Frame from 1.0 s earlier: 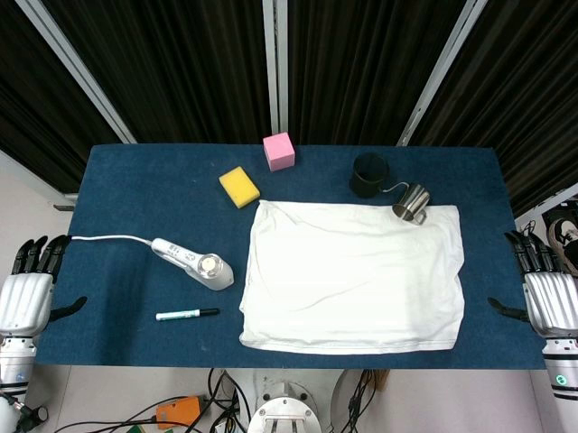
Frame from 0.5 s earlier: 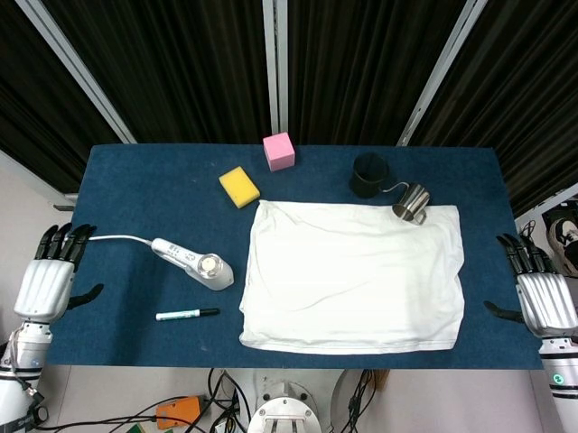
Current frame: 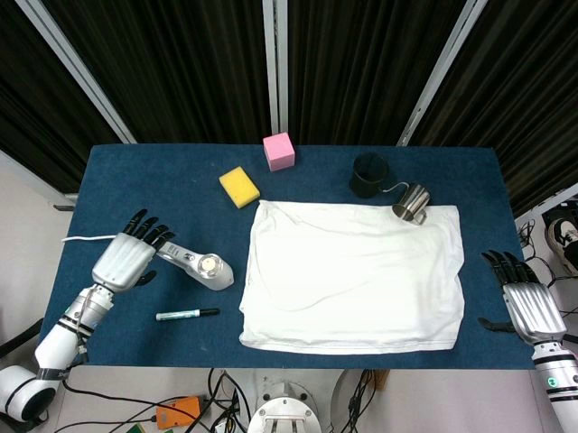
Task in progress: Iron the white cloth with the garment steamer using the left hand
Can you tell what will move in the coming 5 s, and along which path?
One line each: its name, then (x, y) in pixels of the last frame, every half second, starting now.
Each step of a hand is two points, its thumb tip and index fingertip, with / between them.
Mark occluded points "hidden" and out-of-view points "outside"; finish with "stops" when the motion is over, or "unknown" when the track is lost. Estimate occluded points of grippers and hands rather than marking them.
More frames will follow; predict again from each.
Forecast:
white handheld garment steamer: (195, 265) (195, 265) (195, 265) (195, 265) (193, 267) (190, 270) (199, 264) (235, 261) (284, 268) (291, 260) (256, 236)
left robot hand: (155, 272)/(173, 235) (177, 271)/(193, 239) (181, 272)/(196, 242) (181, 274)/(195, 247) (180, 277)/(193, 252) (179, 280)/(189, 256) (188, 277)/(195, 251) (223, 272)/(232, 247) (270, 275)/(284, 257) (279, 269)/(290, 251) (246, 248)/(253, 230)
right robot hand: (479, 318)/(482, 253) (476, 323)/(476, 259) (475, 323)/(475, 258) (474, 323)/(476, 259) (475, 323)/(476, 259) (473, 323)/(475, 259) (461, 327)/(457, 265) (441, 329)/(427, 276) (431, 335)/(408, 290) (429, 336)/(404, 295) (429, 336)/(405, 294)

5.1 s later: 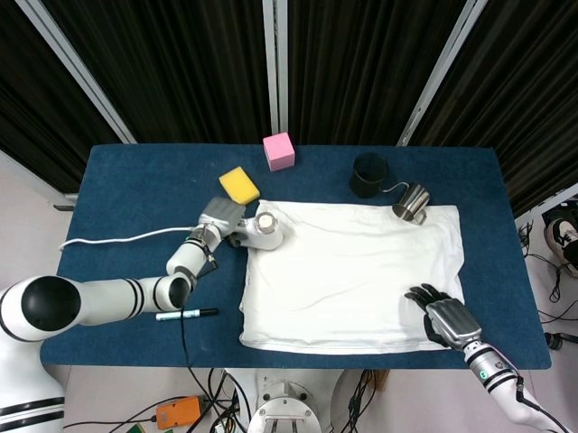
white handheld garment steamer: (247, 231) (269, 259) (279, 278) (255, 270) (262, 265) (304, 273) (309, 262) (291, 239) (250, 220) (208, 230) (173, 250)
left robot hand: (238, 244)/(244, 225) (258, 271)/(267, 253) (266, 288)/(278, 271) (242, 282)/(253, 262) (249, 278)/(259, 258) (291, 284)/(303, 267) (296, 273)/(310, 256) (280, 252)/(291, 233) (242, 235)/(246, 213) (202, 244)/(203, 222) (170, 264)/(167, 240)
right robot hand: (429, 336)/(405, 294) (429, 336)/(405, 295) (430, 336)/(406, 296) (430, 336)/(405, 296) (431, 336)/(406, 295) (433, 337)/(409, 296) (435, 337)/(411, 296) (436, 337)/(413, 295) (438, 333)/(415, 290) (454, 315)/(438, 265) (473, 304)/(479, 240)

